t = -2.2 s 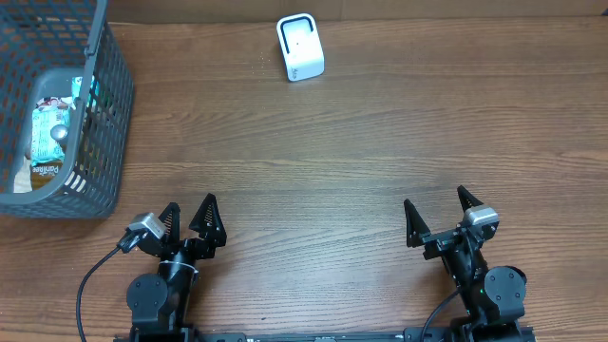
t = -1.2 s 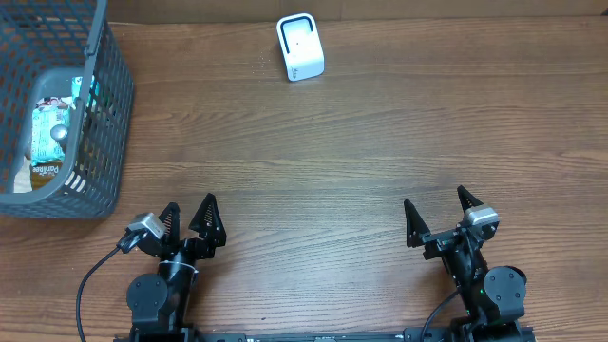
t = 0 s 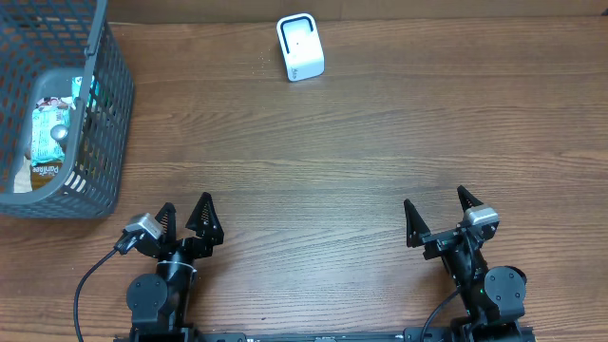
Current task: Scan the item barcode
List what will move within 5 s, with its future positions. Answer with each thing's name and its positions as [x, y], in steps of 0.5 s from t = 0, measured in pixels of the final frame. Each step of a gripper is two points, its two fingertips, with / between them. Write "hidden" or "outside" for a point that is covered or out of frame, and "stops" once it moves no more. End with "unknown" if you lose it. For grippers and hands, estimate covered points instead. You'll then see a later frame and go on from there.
yellow bottle with silver cap: [66, 139] [66, 139] [66, 139] hidden hidden hidden [66, 139] hidden hidden [59, 140] [29, 96]
robot's left gripper: [171, 206]/[204, 195] [180, 195]/[222, 199] [134, 178]/[198, 193] [106, 110]/[179, 116] [130, 80]/[190, 79] [59, 38]/[127, 31] outside/[34, 80] [34, 145]/[80, 126] [62, 155]/[91, 142] [67, 149]/[83, 142] [3, 92]/[21, 81]

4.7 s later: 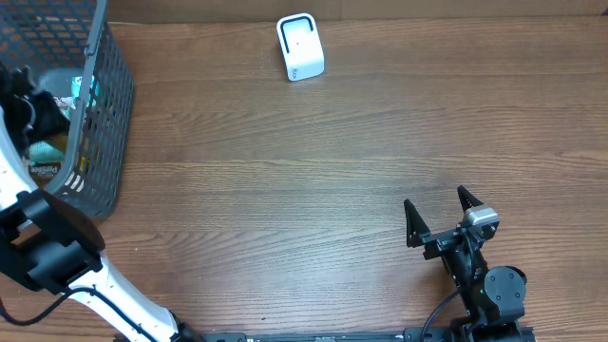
yellow bottle with silver cap: [59, 140] [9, 66] [139, 49] [230, 80] [295, 108] [340, 130] [364, 144] [371, 148] [375, 154] stops
robot's left gripper: [51, 134]/[68, 127] outside [110, 48]/[133, 41] [224, 68]/[245, 65] [289, 96]/[308, 96] [340, 112]/[359, 115] [358, 132]/[375, 135] [365, 134]/[382, 137] [371, 143]/[388, 146] [365, 144]/[392, 149] [364, 130]/[406, 139]

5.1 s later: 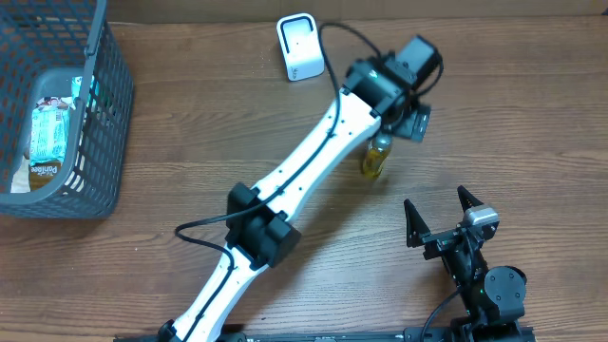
robot's left gripper: [365, 113]/[413, 122] [258, 10]/[323, 8] [98, 6]/outside outside outside/[12, 32] [7, 78]/[53, 55] [39, 80]/[84, 63] [56, 87]/[98, 73] [71, 99]/[110, 86] [82, 107]/[114, 97] [81, 106]/[107, 98]

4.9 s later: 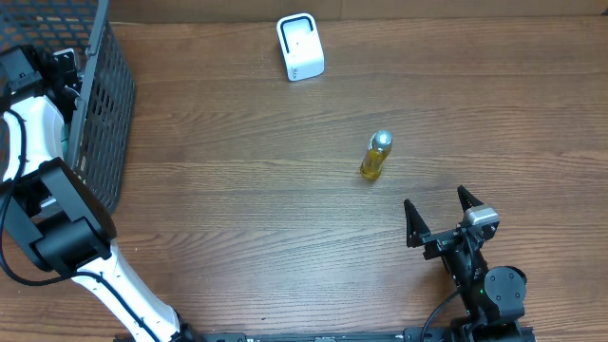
white jar with green lid: hidden hidden hidden [106, 40] [180, 87] [268, 137] [314, 154] [326, 160] [324, 167] [322, 173] [321, 174]
small teal tissue pack: hidden [52, 61] [2, 34] [64, 37] [170, 69] hidden hidden hidden hidden hidden [327, 158]
light teal wipes packet: [51, 139] hidden [46, 149] hidden [40, 148] stops
brown and cream snack pouch: [49, 147] [51, 125] [30, 108] [75, 133] [90, 140] stops
robot's left gripper: [82, 105]/[109, 97] [35, 72]/[68, 64] outside/[28, 35] [26, 25]/[76, 15] [165, 88]/[206, 88] [260, 127]/[292, 128] [304, 138]/[334, 140] [314, 148]/[344, 149] [308, 161]/[336, 163] [302, 164]/[341, 165] [304, 153]/[345, 155]

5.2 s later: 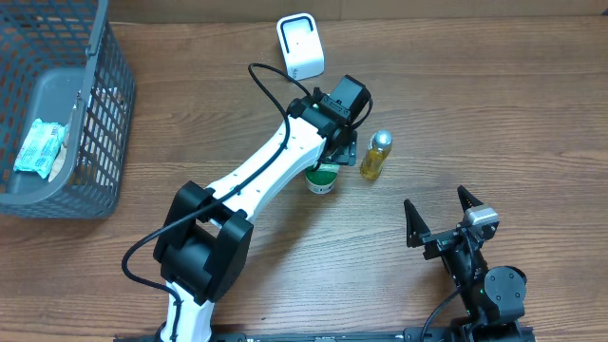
small teal tissue pack: [327, 158] [325, 157] [321, 160] [318, 164] [318, 162] [318, 162] [319, 163] [320, 162] [303, 156] [271, 157] [265, 165]
robot's left gripper: [303, 150]/[341, 152] [312, 150]/[334, 152] [306, 158]/[329, 160] [303, 158]/[333, 161] [293, 138]/[328, 139] [296, 148]/[317, 150] [299, 159]/[319, 161] [312, 165]/[313, 165] [298, 150]/[299, 150] [259, 148]/[261, 149] [260, 165]/[262, 165]

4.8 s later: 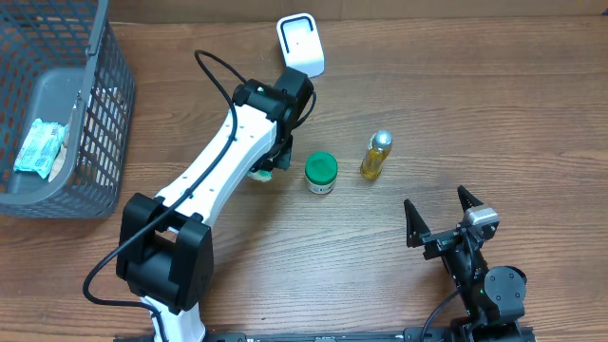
small teal tissue pack: [263, 164] [267, 167] [268, 170] [269, 178] [270, 187] [271, 197] [277, 198] [287, 193] [296, 188] [290, 194] [283, 197]
robot's left gripper: [255, 164]/[256, 164] [263, 165]/[264, 165] [262, 167]/[263, 167] [252, 183]/[253, 183] [244, 195]/[245, 195] [258, 200]/[260, 200] [264, 200]/[265, 200] [275, 198]/[276, 199] [290, 187]/[291, 187] [297, 190]/[299, 190] [264, 197]/[265, 197]

